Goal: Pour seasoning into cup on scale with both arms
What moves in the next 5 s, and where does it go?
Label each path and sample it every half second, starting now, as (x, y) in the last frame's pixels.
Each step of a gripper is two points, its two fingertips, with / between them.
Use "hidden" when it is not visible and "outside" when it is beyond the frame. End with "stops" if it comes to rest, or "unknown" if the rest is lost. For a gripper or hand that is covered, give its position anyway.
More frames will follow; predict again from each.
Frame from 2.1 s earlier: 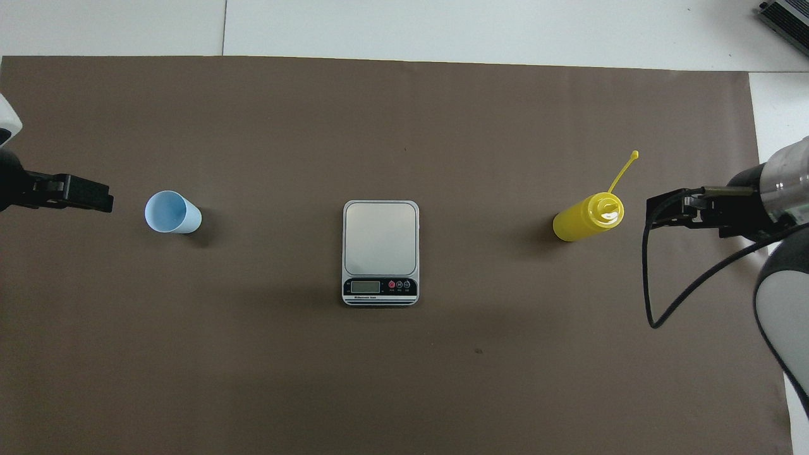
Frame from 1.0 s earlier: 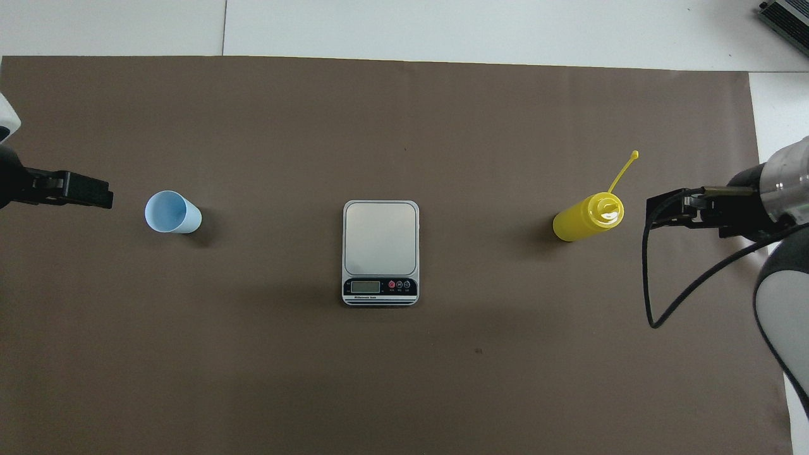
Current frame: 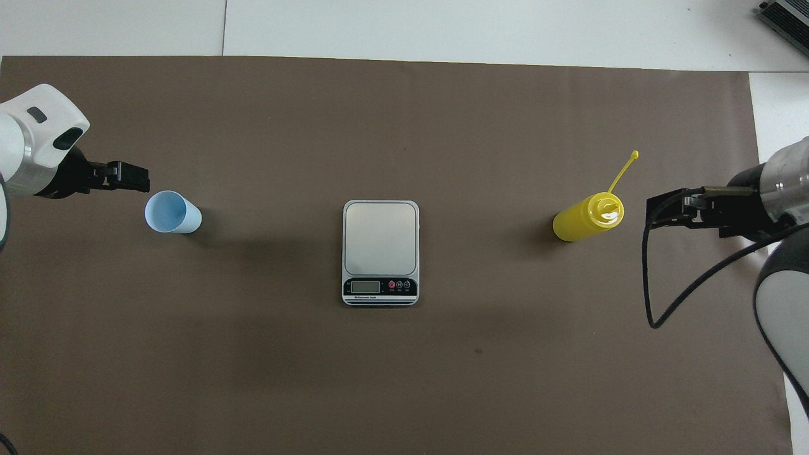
light blue cup: (173, 212) (173, 212) (173, 212) (173, 211) (170, 209) (187, 196) (268, 181) (345, 198) (366, 212) (374, 220) (375, 224)
robot's left gripper: (141, 184)/(85, 186) (149, 196)/(99, 201) (171, 207)/(125, 213) (168, 210)/(140, 214) (149, 209)/(146, 209) (142, 177)/(139, 177) (260, 187)/(258, 188) (329, 204)/(326, 205) (350, 221)/(348, 222) (354, 223)/(352, 224) (362, 223)/(349, 229)

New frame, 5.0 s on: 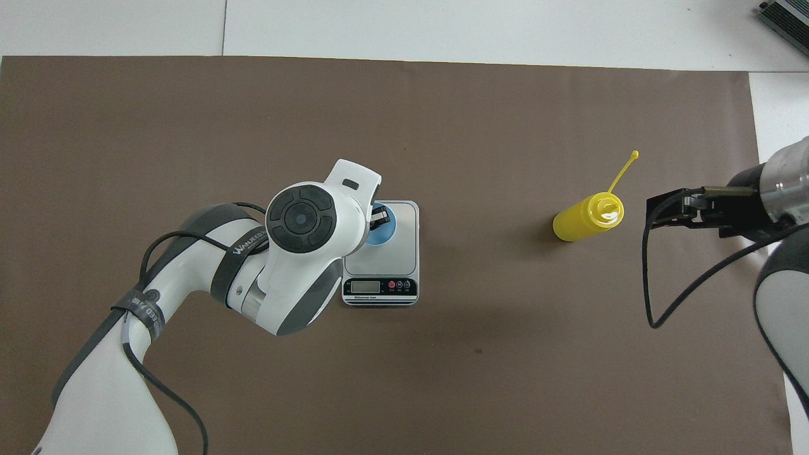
robot's left gripper: (362, 223)/(348, 229) (351, 203)/(305, 220) (263, 183)/(211, 195) (199, 186)/(143, 193) (146, 192)/(86, 194) (112, 183)/(45, 183) (88, 188)/(14, 188) (85, 196)/(13, 194) (89, 205)/(18, 203) (80, 209)/(10, 207) (80, 211)/(10, 209)
robot's right gripper: (718, 229)/(650, 220) (718, 229)/(650, 220) (718, 229)/(650, 220) (717, 220)/(649, 212) (704, 207)/(638, 204) (664, 196)/(610, 215) (654, 200)/(615, 228) (630, 201)/(602, 235) (604, 202)/(579, 237) (592, 197)/(567, 231) (579, 198)/(562, 221)

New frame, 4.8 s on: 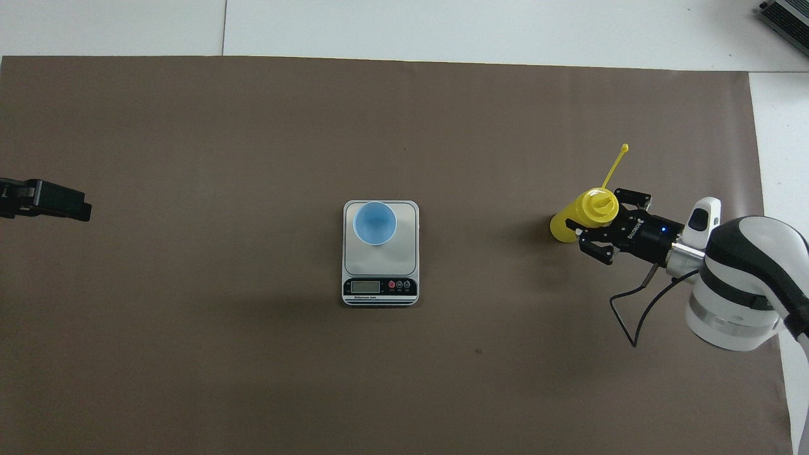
yellow squeeze bottle: (584, 215) (578, 201) (562, 188) (528, 170) (495, 179) (489, 190) (482, 191) (466, 181) (454, 176) (451, 178) (445, 181)
robot's right gripper: (584, 199)/(565, 225) (574, 187)/(559, 209) (553, 166)/(536, 190) (522, 159)/(506, 184) (504, 167)/(487, 192) (486, 175)/(471, 202) (468, 163)/(462, 191) (446, 164)/(447, 192) (440, 160)/(447, 186) (437, 163)/(447, 188) (431, 169)/(444, 193)

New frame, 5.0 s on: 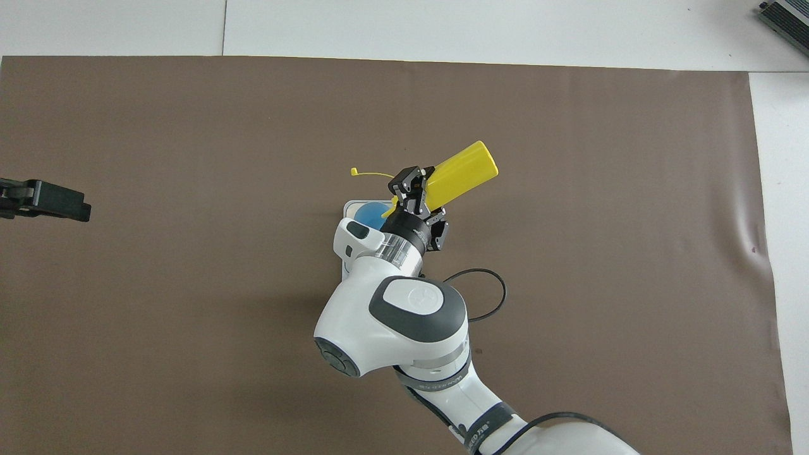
yellow squeeze bottle: (445, 181) (447, 187) (450, 186) (452, 188) (479, 173) (490, 180) (496, 181) (531, 166) (560, 170) (571, 203) (576, 223)
robot's right gripper: (432, 169)/(445, 193) (433, 172)/(445, 196) (435, 171)/(448, 195) (436, 173)/(446, 198) (470, 153)/(468, 182) (478, 161)/(472, 192) (515, 159)/(506, 191) (547, 152)/(538, 182) (560, 184)/(551, 211) (566, 200)/(557, 226) (566, 212)/(558, 237)

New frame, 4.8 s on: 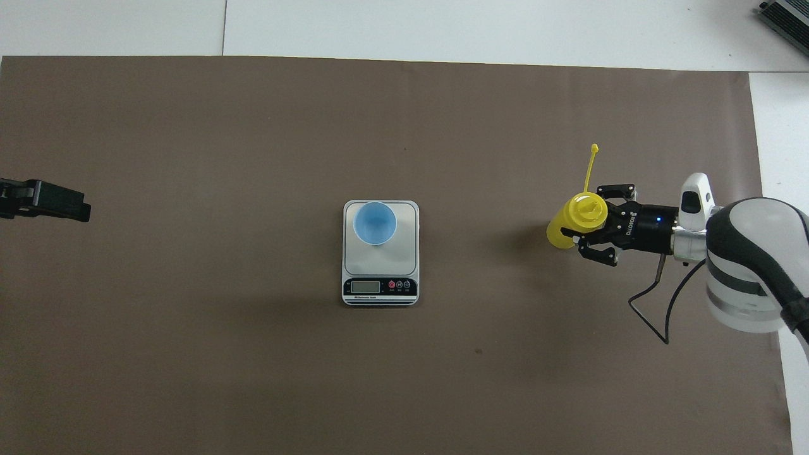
robot's right gripper: (568, 209)/(560, 233) (574, 205)/(560, 247) (585, 210)/(573, 252) (615, 220)/(605, 264) (656, 218)/(636, 260) (653, 213)/(611, 240) (677, 211)/(619, 221) (706, 208)/(640, 214) (705, 216)/(640, 215) (708, 232)/(641, 232) (707, 235)/(640, 236)

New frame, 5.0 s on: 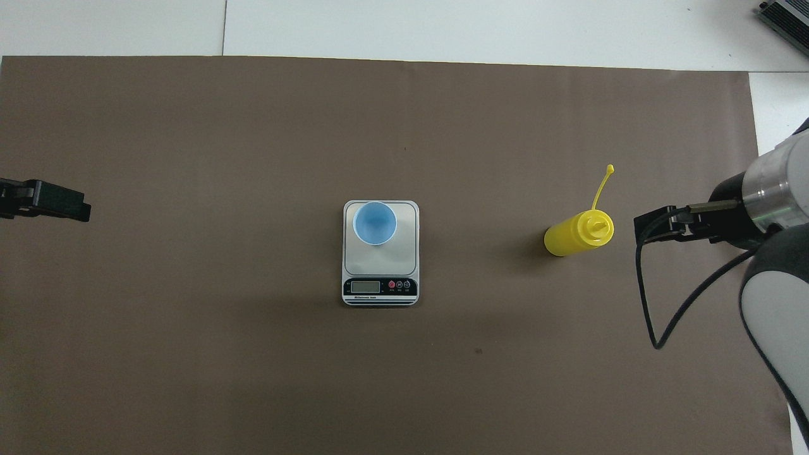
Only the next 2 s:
robot's right gripper: (707, 235)/(640, 236) (717, 235)/(650, 234) (724, 235)/(657, 233) (722, 238)/(654, 231) (718, 240)/(650, 231)

